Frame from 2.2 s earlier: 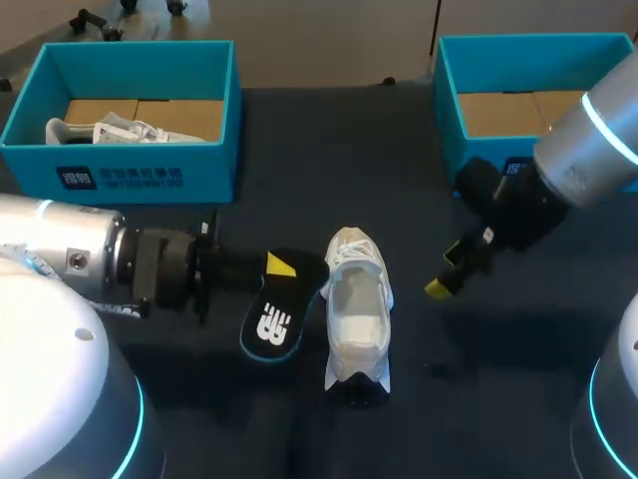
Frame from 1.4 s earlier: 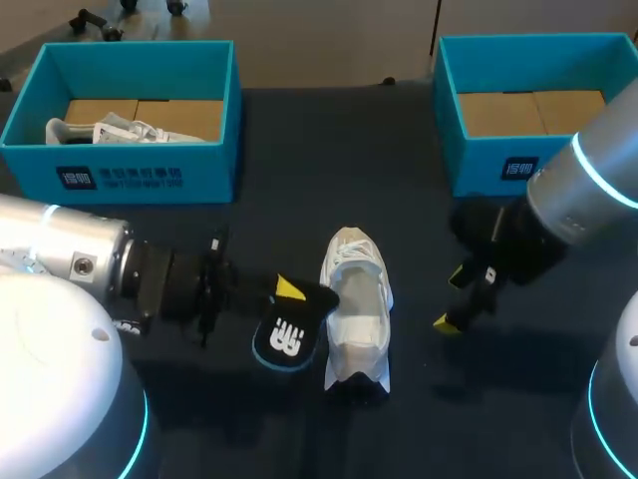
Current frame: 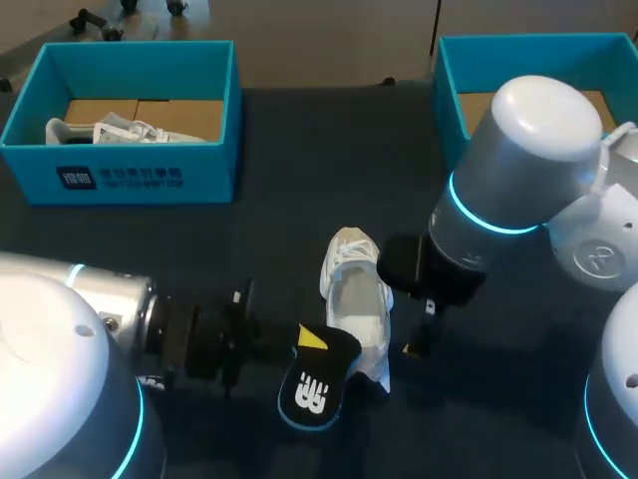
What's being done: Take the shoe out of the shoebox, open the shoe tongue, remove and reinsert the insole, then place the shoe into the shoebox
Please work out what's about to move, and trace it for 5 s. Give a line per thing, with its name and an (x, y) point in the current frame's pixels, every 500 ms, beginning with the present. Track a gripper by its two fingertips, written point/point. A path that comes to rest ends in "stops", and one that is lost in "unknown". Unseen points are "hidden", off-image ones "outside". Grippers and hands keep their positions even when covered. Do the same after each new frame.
black insole with white logo: (320, 374) (323, 375) (326, 375) (331, 368) (337, 360) (340, 361) (342, 367) (355, 365) (371, 357) (379, 353) (372, 352)
robot's left gripper: (325, 350)/(324, 355) (332, 357)/(331, 362) (330, 360)/(329, 364) (331, 349)/(330, 353) (336, 343)/(336, 347) (339, 342)/(338, 346) (344, 349)/(343, 354) (356, 348)/(355, 352) (371, 340)/(370, 344) (377, 335)/(376, 339) (369, 336)/(369, 340)

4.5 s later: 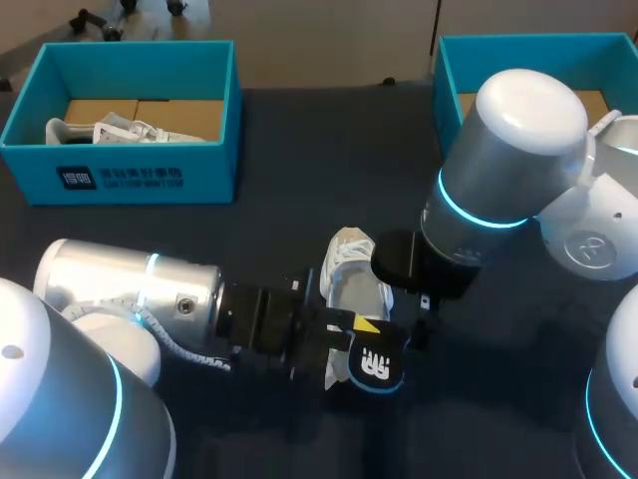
black insole with white logo: (379, 353) (372, 352) (365, 352) (360, 351) (354, 344) (346, 336) (345, 336) (346, 337) (351, 338) (356, 335) (359, 330)
robot's left gripper: (377, 335)/(376, 339) (369, 336)/(369, 340) (363, 338)/(363, 342) (362, 337)/(362, 341) (358, 331)/(357, 334) (351, 326)/(351, 330) (351, 329)/(351, 333) (350, 331)/(350, 334) (354, 328)/(354, 331) (358, 327)/(358, 331) (361, 323)/(361, 326)

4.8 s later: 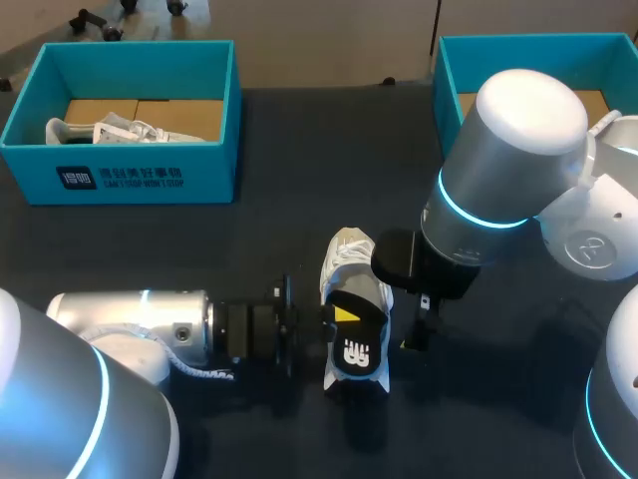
black insole with white logo: (357, 332) (363, 326) (365, 327) (366, 330) (367, 334) (368, 335) (369, 333) (367, 327) (366, 318) (366, 310) (365, 309)
robot's left gripper: (357, 322)/(357, 326) (362, 318)/(362, 321) (362, 316)/(362, 319) (365, 319)/(365, 323) (364, 309)/(363, 329) (363, 317)/(362, 337) (360, 317)/(360, 336) (362, 326)/(362, 332) (359, 326)/(359, 328) (358, 314)/(358, 316) (361, 309)/(360, 323)

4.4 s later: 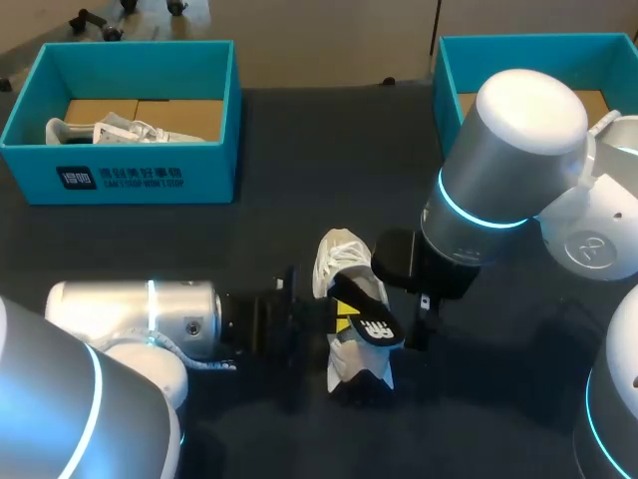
black insole with white logo: (366, 310) (365, 309) (365, 308) (364, 306) (362, 302) stops
robot's left gripper: (356, 315)/(356, 317) (360, 309)/(359, 323) (364, 317)/(364, 331) (366, 328)/(366, 330) (357, 316)/(357, 319) (359, 317)/(359, 319) (359, 317)/(359, 320) (364, 316)/(362, 333) (360, 329)/(360, 331) (359, 316)/(358, 319) (364, 315)/(361, 327)

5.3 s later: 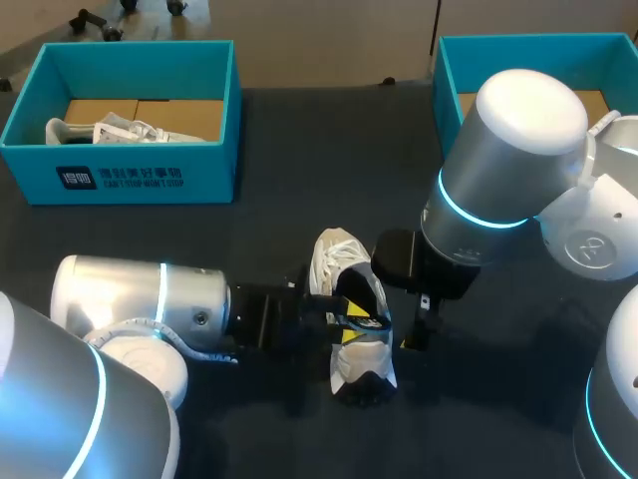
robot's left gripper: (366, 317)/(364, 330) (363, 328)/(362, 331) (357, 321)/(357, 323) (362, 321)/(360, 331) (356, 332)/(355, 334) (357, 323)/(357, 325) (362, 317)/(357, 336) (350, 315)/(344, 334) (330, 307)/(323, 326) (308, 303)/(297, 321) (295, 313)/(287, 321)
robot's right gripper: (409, 347)/(413, 297) (409, 347)/(413, 297) (409, 347)/(413, 297) (409, 347)/(413, 297) (409, 347)/(413, 297) (409, 347)/(413, 297) (409, 347)/(413, 297) (409, 347)/(413, 297) (409, 347)/(413, 297) (432, 339)/(431, 290) (487, 332)/(484, 281)

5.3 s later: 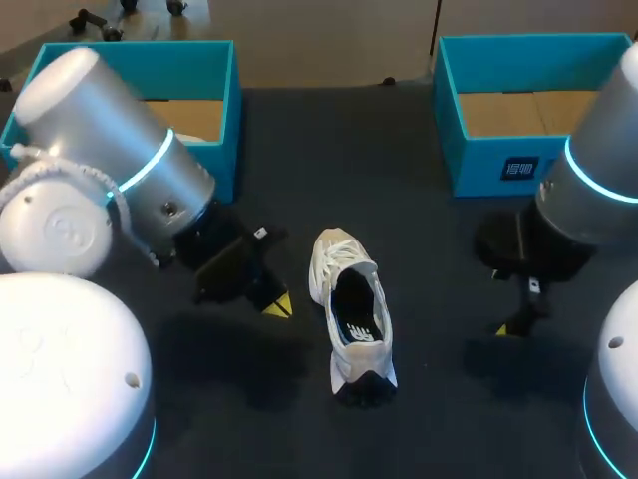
robot's left gripper: (287, 312)/(286, 313) (288, 310)/(287, 310) (282, 285)/(281, 285) (287, 292)/(285, 292) (310, 308)/(309, 308) (335, 321)/(334, 321) (348, 329)/(347, 329) (346, 340)/(345, 340) (346, 349)/(345, 349) (344, 347)/(343, 347) (351, 364)/(350, 364)
robot's right gripper: (504, 333)/(500, 282) (508, 335)/(503, 284) (508, 335)/(503, 284) (508, 335)/(503, 283) (533, 321)/(529, 270) (543, 321)/(539, 270) stops

